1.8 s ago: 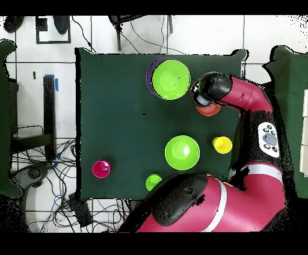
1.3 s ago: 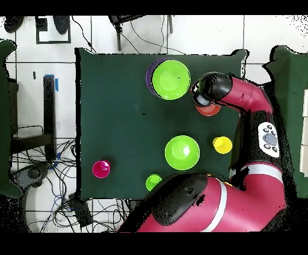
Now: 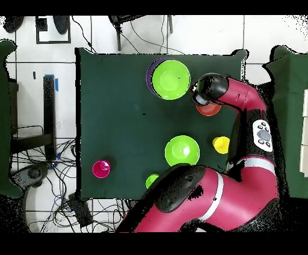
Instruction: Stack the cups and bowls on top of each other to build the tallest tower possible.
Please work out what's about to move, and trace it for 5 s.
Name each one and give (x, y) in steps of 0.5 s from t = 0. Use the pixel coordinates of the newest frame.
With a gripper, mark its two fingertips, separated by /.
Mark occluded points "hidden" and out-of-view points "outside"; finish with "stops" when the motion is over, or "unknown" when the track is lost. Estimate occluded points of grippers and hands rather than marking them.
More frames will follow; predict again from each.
orange bowl: (208, 103) (208, 103) (208, 103) (208, 103) (208, 103) (210, 102) (212, 101) (221, 94) (233, 86) (238, 80) (238, 75)
gripper: (197, 92)/(204, 97) (198, 90)/(205, 95) (199, 88)/(206, 93) (199, 88)/(206, 93) (199, 88)/(206, 94) (203, 90)/(203, 90) (205, 89)/(205, 89) (214, 83)/(214, 83) (226, 73)/(226, 73) (234, 68)/(234, 68) (229, 61)/(229, 61)

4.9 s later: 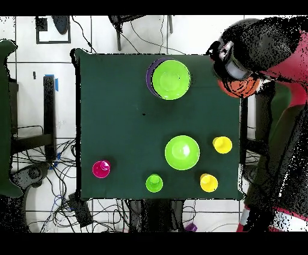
orange bowl: (239, 77) (229, 62) (206, 48) (197, 38) (194, 27) (194, 22) (192, 26) (195, 31) (196, 34) (197, 37) (197, 40)
gripper: (230, 63)/(230, 63) (218, 48)/(218, 48) (191, 34)/(191, 34) (175, 18)/(175, 18) (178, 6)/(178, 6) (177, 4)/(177, 4) (176, 14)/(176, 14) (180, 19)/(180, 19) (181, 22)/(181, 22) (182, 25)/(182, 25) (182, 28)/(182, 28)

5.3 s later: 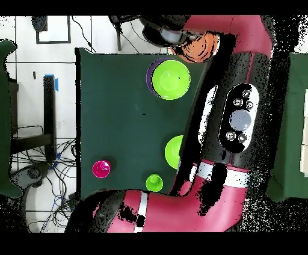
orange bowl: (197, 42) (196, 52) (193, 58) (191, 62) (189, 66) (188, 68) (185, 69) (179, 71) (174, 74) stops
gripper: (183, 30)/(183, 30) (181, 40)/(181, 40) (179, 48)/(179, 48) (178, 50)/(178, 50) (176, 55)/(176, 55) (175, 57)/(175, 57) (174, 56)/(174, 56) (168, 61)/(168, 61) (162, 64)/(162, 64) (162, 66)/(162, 66) (162, 63)/(162, 63)

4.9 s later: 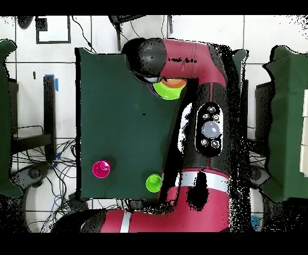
orange bowl: (174, 73) (174, 73) (175, 74) (176, 78) (177, 80) (174, 82) (171, 84) stops
gripper: (162, 63)/(162, 63) (162, 62)/(162, 62) (163, 64)/(163, 64) (166, 69)/(166, 69) (167, 71)/(167, 71) (166, 73)/(166, 73) (161, 77)/(161, 77) (155, 78)/(164, 81) (156, 77)/(166, 81) (157, 70)/(167, 75) (160, 54)/(172, 60)

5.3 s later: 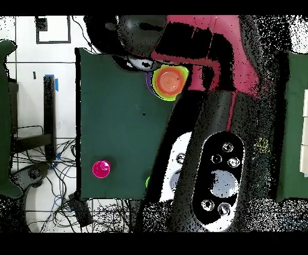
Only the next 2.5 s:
gripper: (155, 45)/(169, 51) (162, 56)/(177, 64) (174, 96)/(188, 106) (175, 127)/(188, 137) (178, 142)/(189, 151) (186, 146)/(197, 156)

